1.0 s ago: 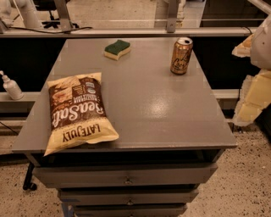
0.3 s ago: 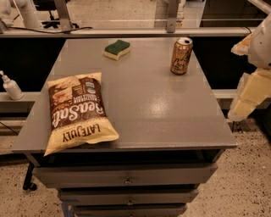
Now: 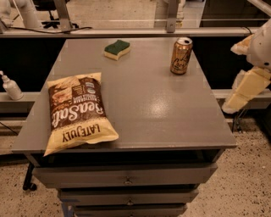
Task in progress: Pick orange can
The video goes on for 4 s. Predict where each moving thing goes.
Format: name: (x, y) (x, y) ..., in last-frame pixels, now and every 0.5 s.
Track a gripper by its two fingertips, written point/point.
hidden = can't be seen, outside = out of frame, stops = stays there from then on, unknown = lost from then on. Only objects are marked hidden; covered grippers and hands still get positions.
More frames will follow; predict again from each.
robot gripper: (227, 110)/(232, 50) (214, 97)/(228, 47) (198, 87)/(218, 49) (185, 78)/(206, 50) (177, 71)/(195, 47) (170, 64)/(184, 44) (171, 55)/(177, 46) (174, 53)/(179, 45) (174, 47)/(179, 41)

